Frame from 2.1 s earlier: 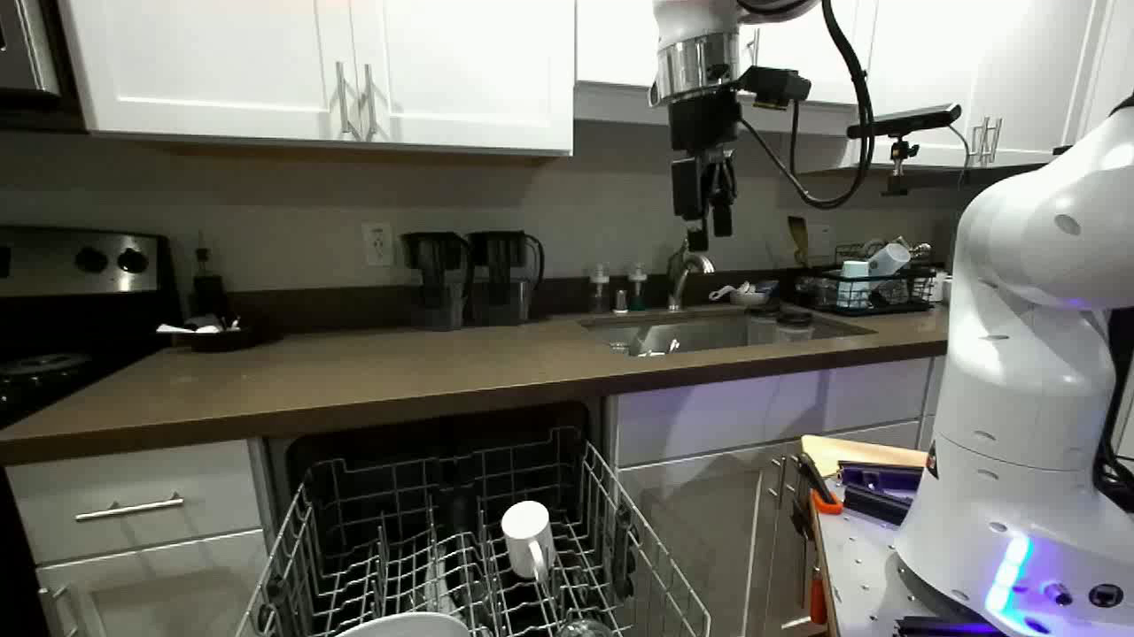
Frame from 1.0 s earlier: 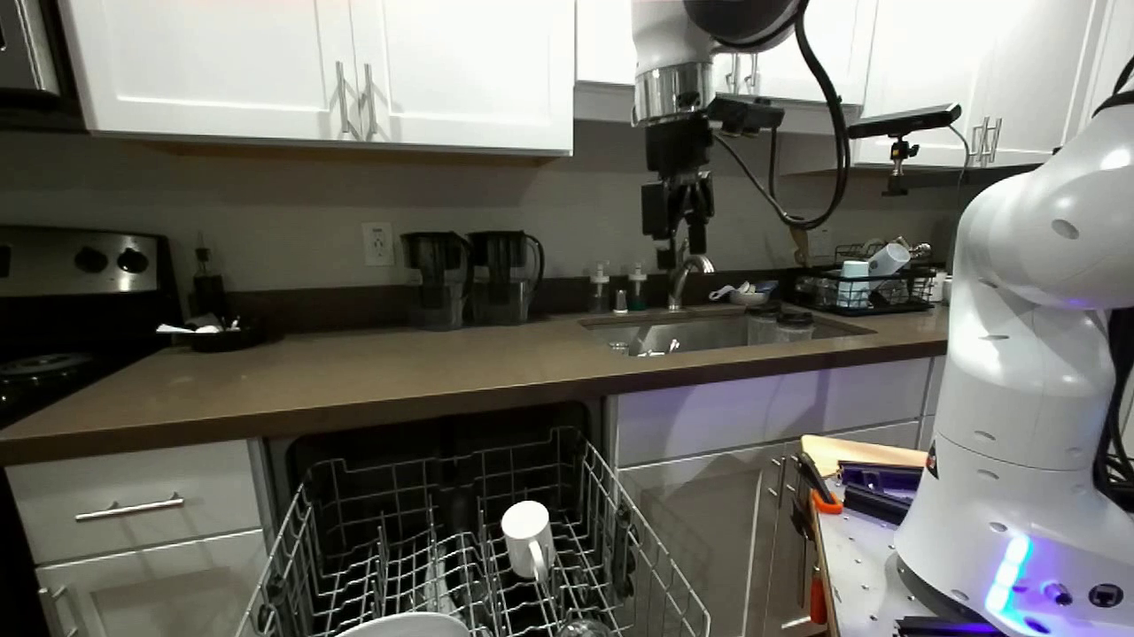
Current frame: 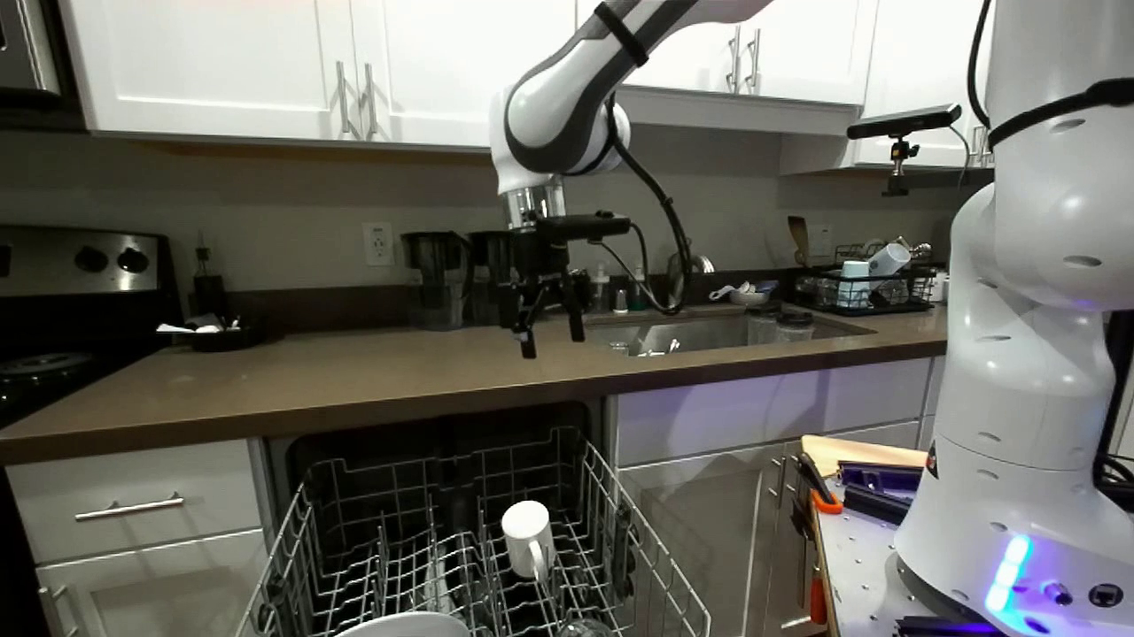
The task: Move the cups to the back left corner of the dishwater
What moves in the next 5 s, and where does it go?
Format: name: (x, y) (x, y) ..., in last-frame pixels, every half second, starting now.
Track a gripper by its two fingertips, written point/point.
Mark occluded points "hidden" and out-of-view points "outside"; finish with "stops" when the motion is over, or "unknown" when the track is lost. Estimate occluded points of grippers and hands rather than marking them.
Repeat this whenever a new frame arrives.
gripper: (579, 340)/(535, 355) (552, 377)/(506, 400) (551, 380)/(505, 405) (543, 428)/(491, 457) (549, 470)/(498, 502) (551, 484)/(501, 509) (553, 528)/(501, 549) (558, 553)/(506, 577) (578, 528)/(530, 548) (572, 531)/(534, 546) (568, 533)/(525, 550)

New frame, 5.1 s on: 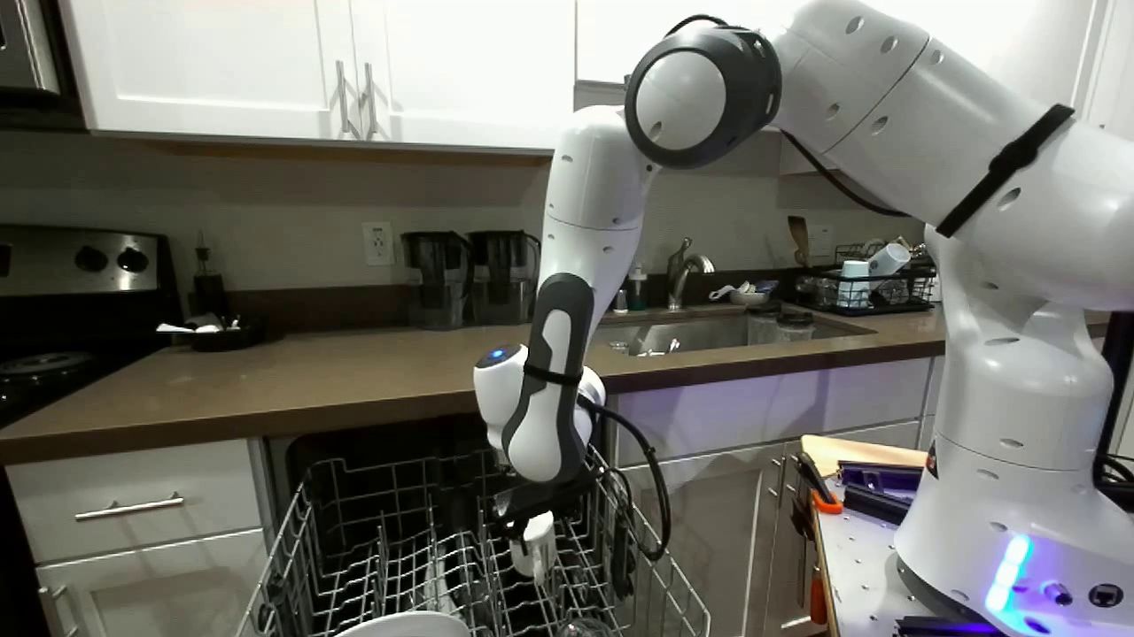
gripper: (566, 535)/(526, 551) (559, 544)/(523, 558) (555, 551)/(526, 563) (552, 553)/(530, 561) (553, 552)/(529, 561) (550, 554)/(531, 560) (550, 553)/(528, 560) (558, 551)/(522, 564) (560, 551)/(525, 565) (554, 551)/(521, 564) (544, 553)/(509, 565)

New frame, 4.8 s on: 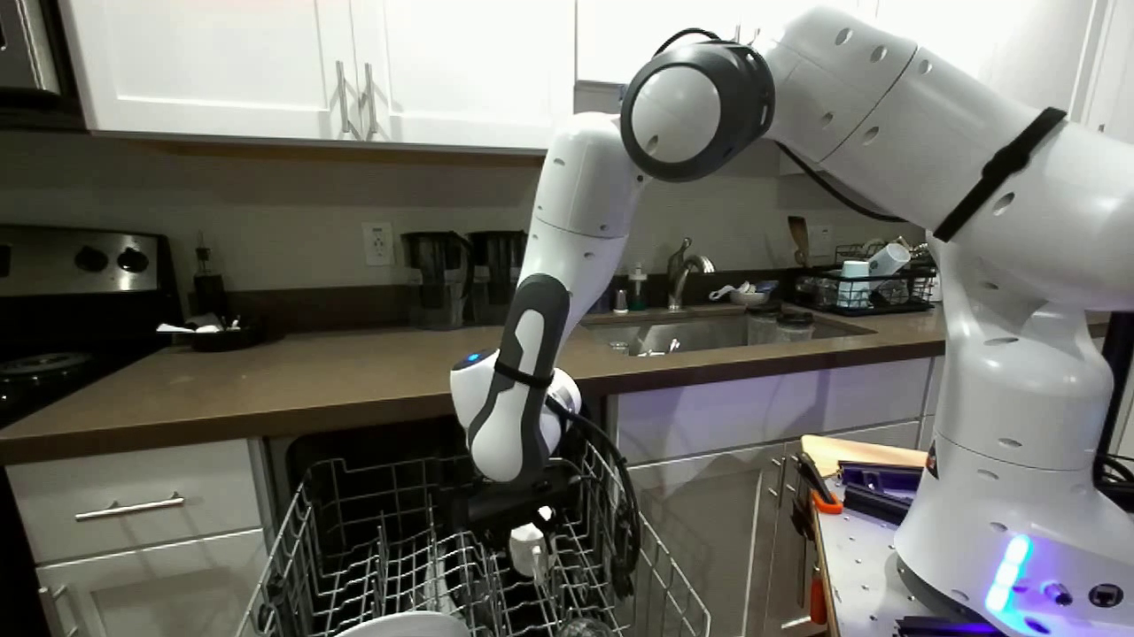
gripper: (549, 552)/(514, 564) (543, 553)/(510, 564) (544, 558)/(518, 567) (543, 561)/(524, 568) (553, 565)/(533, 572) (551, 565)/(538, 570) stops

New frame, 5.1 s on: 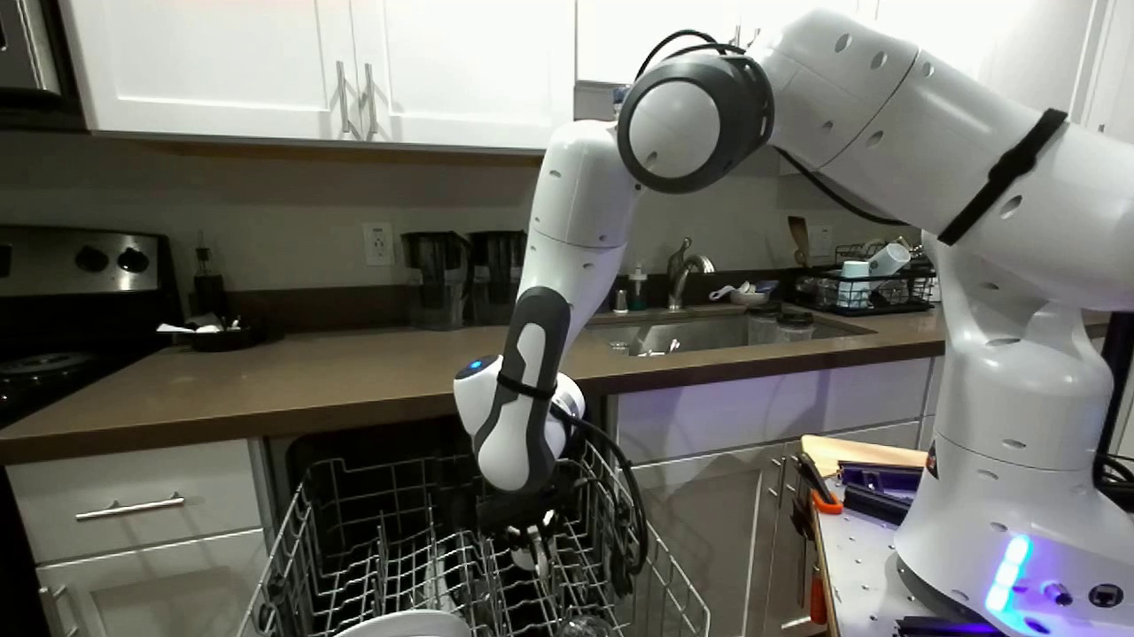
white mug: (530, 534) (527, 516) (525, 511) (522, 506) (520, 502) (518, 500) (511, 496) (490, 486) (464, 481) (435, 479) (407, 477)
gripper: (547, 556)/(538, 560) (541, 531)/(532, 535) (539, 524)/(530, 528) (537, 521)/(527, 525) (535, 517)/(525, 521) (538, 519)/(528, 523) (528, 510)/(518, 515) (510, 500)/(501, 504) (487, 491)/(477, 495) (464, 481)/(455, 486) (435, 482)/(426, 487)

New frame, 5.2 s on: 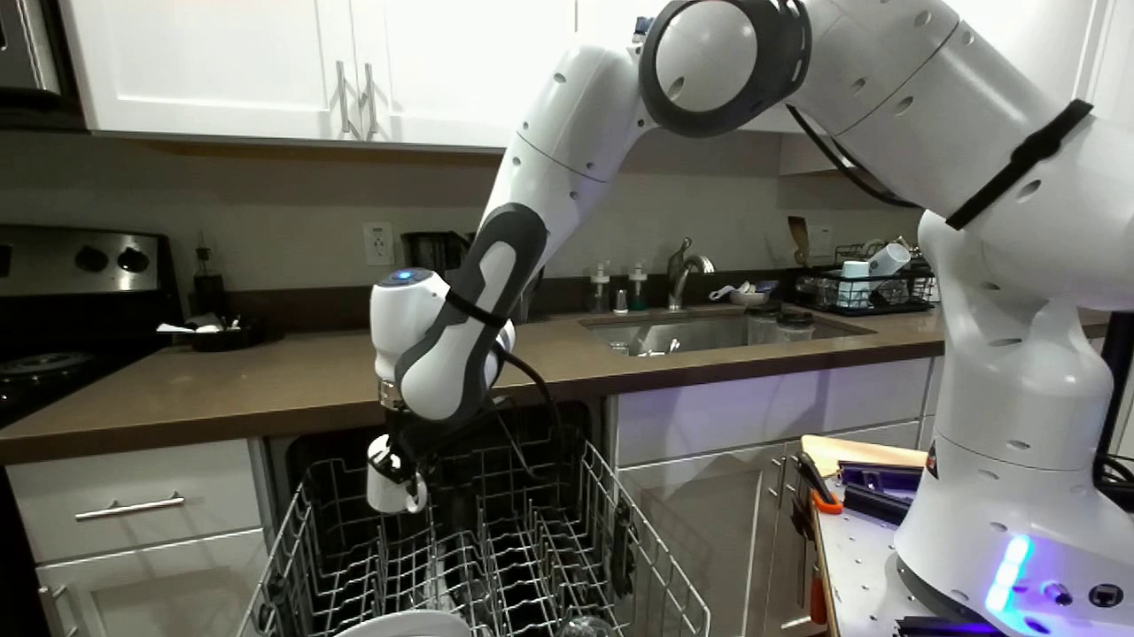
white mug: (395, 476) (379, 491) (372, 502) (370, 513) (369, 524) (370, 537) (371, 549) (375, 551) stops
gripper: (423, 486)/(414, 492) (406, 500)/(398, 507) (404, 505)/(396, 512) (400, 512)/(392, 519) (401, 524)/(394, 531) (403, 538)/(396, 545) (403, 549)/(396, 557) (417, 544)/(399, 563) (422, 530)/(387, 567) (410, 511)/(371, 548) (415, 508)/(371, 548)

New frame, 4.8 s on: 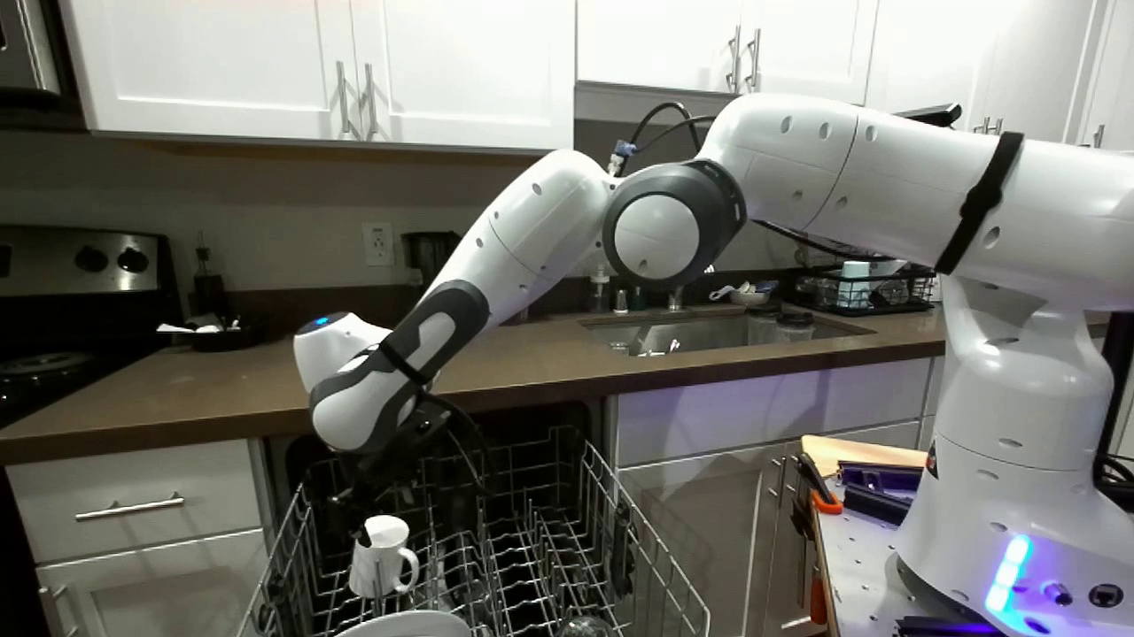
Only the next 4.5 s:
gripper: (410, 503)/(368, 542) (432, 519)/(385, 562) (485, 528)/(438, 574) (545, 516)/(497, 561) (553, 522)/(496, 555) (558, 525)/(498, 551) (556, 526)/(495, 551) (556, 547)/(492, 572) (576, 578)/(510, 601) (593, 596)/(525, 619)

